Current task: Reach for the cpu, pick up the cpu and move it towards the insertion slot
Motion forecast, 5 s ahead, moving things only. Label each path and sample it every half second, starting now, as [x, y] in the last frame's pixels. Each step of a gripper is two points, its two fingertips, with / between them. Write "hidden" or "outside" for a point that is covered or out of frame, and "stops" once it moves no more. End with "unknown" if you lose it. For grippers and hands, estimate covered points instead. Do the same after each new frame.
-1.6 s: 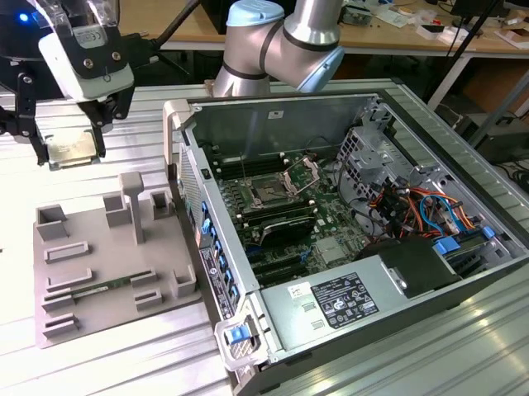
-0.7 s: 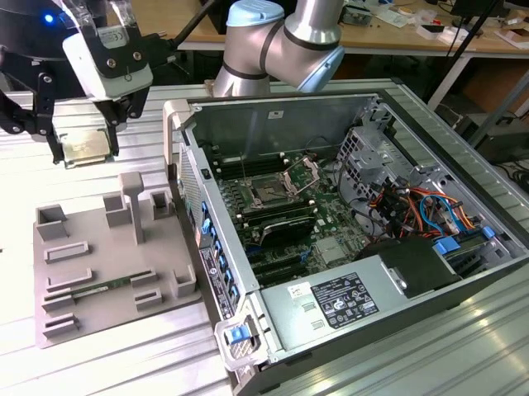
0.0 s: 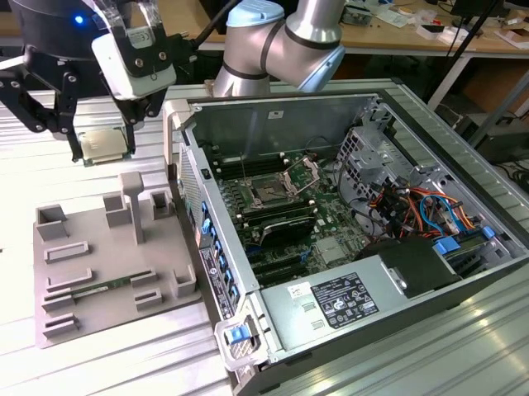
square silver CPU chip: [103, 146] [114, 145] [125, 144] [137, 143] [148, 141] [159, 140] [169, 139] [180, 138] [191, 137] [201, 136] [212, 135]
gripper: [127, 144]/[82, 152] [136, 143]/[92, 151] [146, 142]/[102, 149] [154, 142]/[112, 149] [167, 140]/[125, 147] [178, 139]/[137, 146] [187, 138]/[148, 145] [197, 137]/[159, 144] [206, 137]/[168, 143] [214, 136]/[178, 142] [225, 135]/[189, 141]

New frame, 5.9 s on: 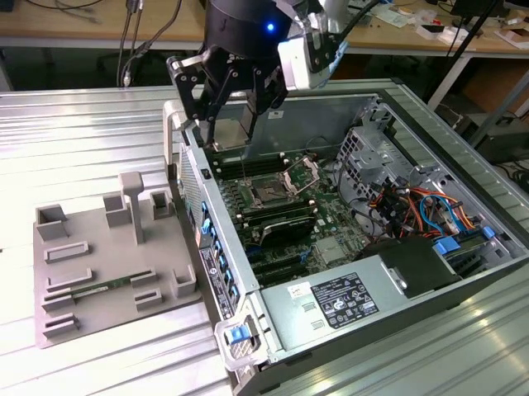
square silver CPU chip: [230, 134] [238, 133] [246, 132] [254, 131] [262, 131] [270, 129] [277, 129] [283, 128] [290, 128] [297, 127] [304, 127]
gripper: [243, 133]/[209, 139] [251, 132]/[218, 138] [260, 131]/[227, 137] [268, 131]/[236, 136] [274, 130]/[243, 136] [281, 129]/[251, 135] [287, 129]/[257, 134] [293, 128]/[264, 133] [300, 128]/[272, 133] [307, 127]/[279, 132] [313, 126]/[286, 131]

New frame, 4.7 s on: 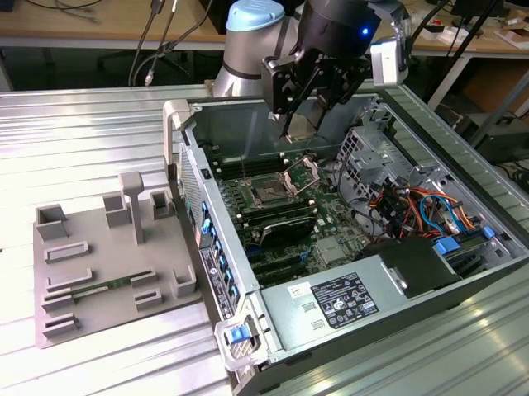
square silver CPU chip: [300, 127] [307, 127] [313, 126] [320, 126] [326, 125] [331, 125] [336, 125] [340, 124] [345, 124] [351, 123] [357, 123]
gripper: [310, 127]/[283, 132] [315, 126]/[288, 131] [321, 126]/[294, 130] [327, 125]/[300, 130] [332, 124]/[307, 129] [337, 124]/[312, 129] [342, 124]/[317, 128] [347, 123]/[323, 128] [352, 123]/[327, 127] [357, 122]/[333, 127] [362, 122]/[339, 126]

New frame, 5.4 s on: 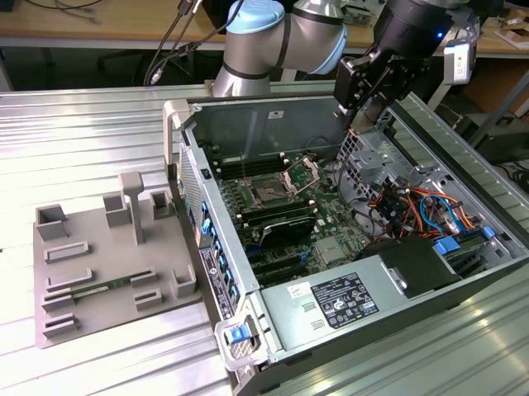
square silver CPU chip: [362, 123] [367, 123] [372, 122] [378, 122] [384, 122] [389, 121] [394, 121] [398, 121] [402, 121] [405, 121] [410, 120]
gripper: [366, 121]/[343, 126] [372, 121]/[349, 125] [376, 120]/[354, 125] [381, 120]/[359, 124] [386, 119]/[364, 124] [391, 119]/[370, 123] [396, 118]/[376, 122] [400, 118]/[380, 122] [404, 118]/[384, 122] [408, 117]/[388, 121] [413, 117]/[393, 121]

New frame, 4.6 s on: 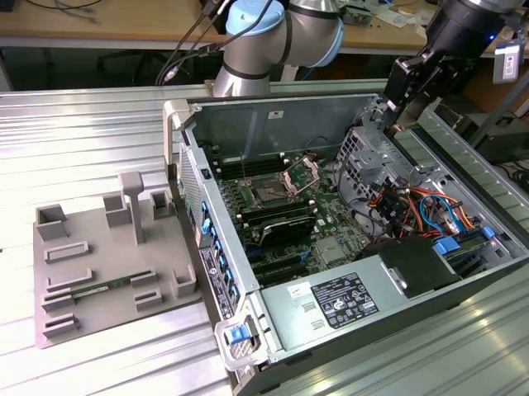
square silver CPU chip: [406, 120] [411, 120] [415, 120] [419, 119] [423, 119] [427, 118] [431, 118] [434, 118] [437, 118] [439, 118] [441, 117]
gripper: [409, 117]/[389, 121] [413, 117]/[394, 121] [418, 116]/[398, 120] [421, 116]/[402, 120] [425, 116]/[406, 119] [428, 115]/[410, 119] [432, 115]/[414, 119] [436, 115]/[418, 118] [439, 114]/[421, 118] [442, 114]/[425, 118] [445, 114]/[428, 117]

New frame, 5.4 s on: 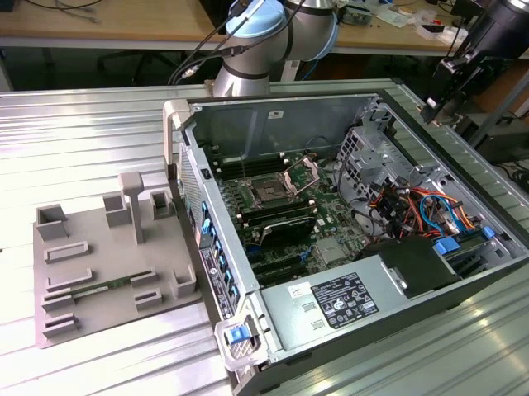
square silver CPU chip: [443, 117] [442, 117] [434, 119] [427, 119] [421, 120] [417, 120] [413, 120] [409, 120] [404, 121] [399, 121] [397, 121]
gripper: [445, 114]/[428, 117] [445, 114]/[428, 117] [436, 115]/[418, 118] [430, 115]/[411, 119] [425, 116]/[406, 120] [420, 116]/[402, 120] [417, 117]/[398, 121] [413, 117]/[393, 121] [408, 118]/[388, 122] [404, 118]/[383, 122] [399, 119]/[378, 123]

